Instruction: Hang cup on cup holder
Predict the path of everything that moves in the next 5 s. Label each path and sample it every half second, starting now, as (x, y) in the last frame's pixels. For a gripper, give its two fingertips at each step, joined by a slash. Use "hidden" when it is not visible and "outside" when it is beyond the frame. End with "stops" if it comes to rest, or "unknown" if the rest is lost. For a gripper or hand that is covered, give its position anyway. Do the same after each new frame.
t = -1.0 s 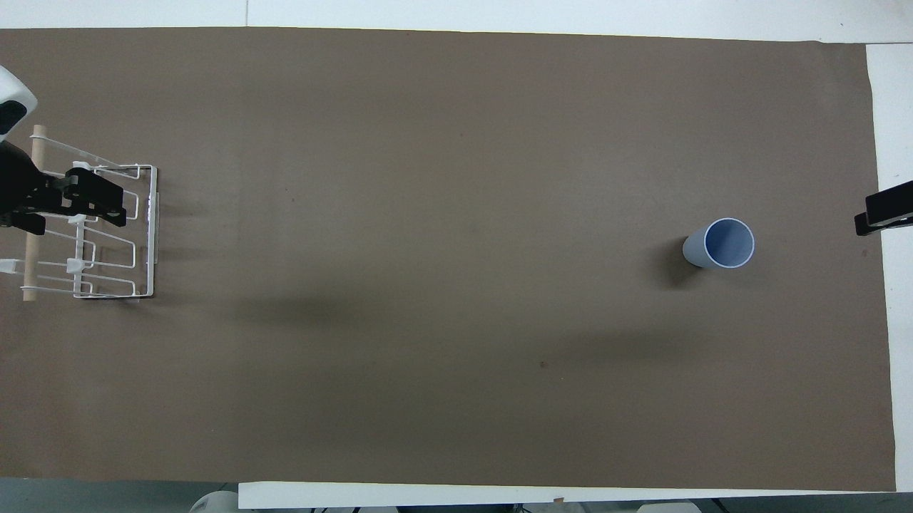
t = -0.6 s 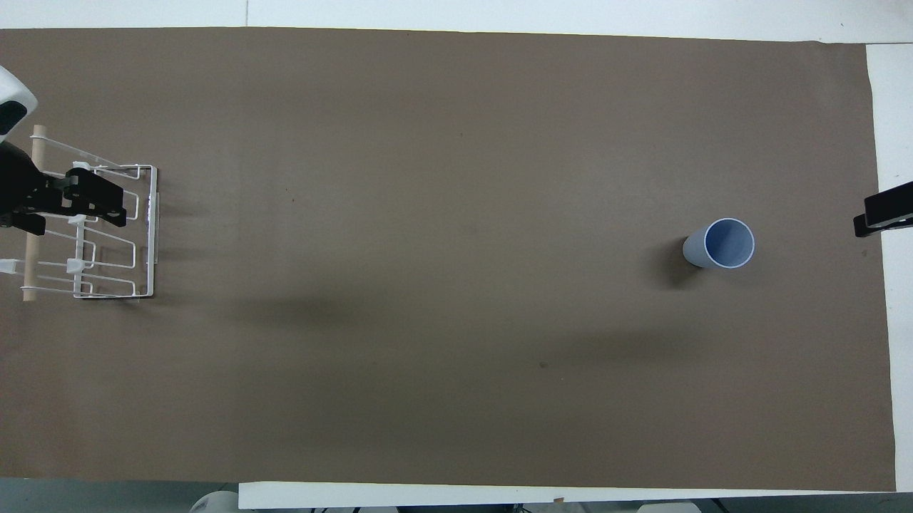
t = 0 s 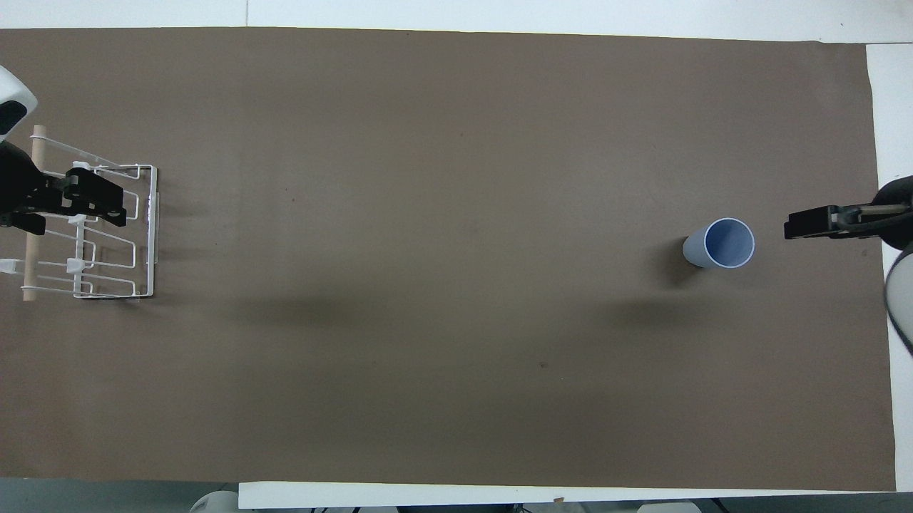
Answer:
blue plastic cup: (719, 244) (719, 244) (719, 244) (724, 249) (647, 214) (453, 199) (330, 229) (306, 236) (307, 232) (294, 231) (217, 221)
robot's left gripper: (117, 217)/(40, 225) (117, 217)/(40, 225) (117, 217)/(40, 225) (117, 217)/(40, 225) (120, 217)/(44, 225) (180, 202)/(120, 249) (233, 162)/(211, 239) (295, 184)/(279, 256) (321, 203)/(304, 272) (318, 197)/(306, 253) (202, 194)/(177, 242)
robot's right gripper: (856, 229)/(787, 230) (793, 234)/(738, 237) (772, 243)/(724, 248) (741, 247)/(735, 248) (674, 219)/(673, 219) (460, 213)/(458, 212) (332, 249)/(330, 248) (321, 253)/(319, 251) (322, 249)/(320, 247) (351, 230)/(325, 205) (555, 169)/(514, 143)

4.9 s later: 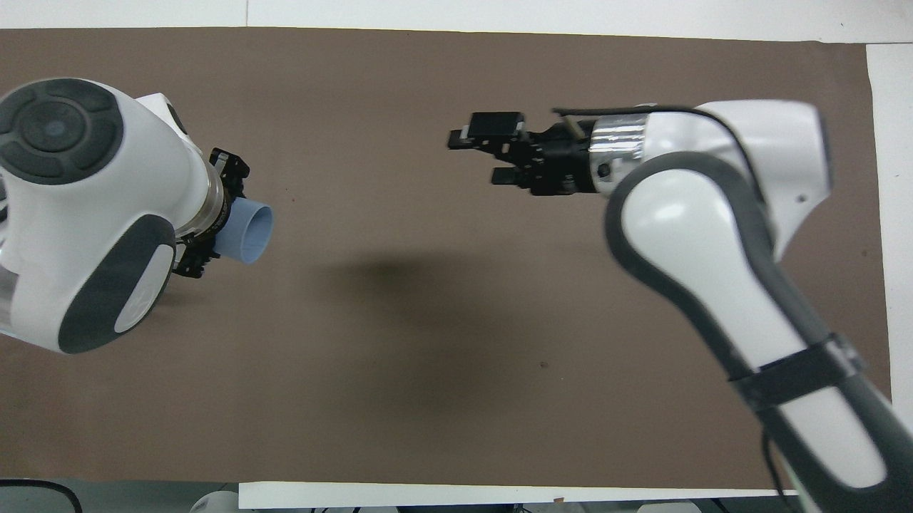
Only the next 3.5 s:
blue plastic cup: (234, 228) (166, 198) (99, 169) (55, 150) (81, 163) (106, 176) stops
robot's left gripper: (235, 198)/(213, 248) (112, 154)/(75, 194) (51, 129)/(25, 172) (60, 133)/(37, 176) (110, 121)/(75, 166) (79, 139)/(3, 168) (104, 201)/(22, 211) (90, 210)/(13, 208)
robot's right gripper: (492, 176)/(453, 143) (592, 170)/(546, 150) (592, 170)/(546, 150) (615, 174)/(565, 159) (622, 177)/(571, 165) (622, 177)/(571, 165) (766, 210)/(713, 183) (895, 240)/(828, 219)

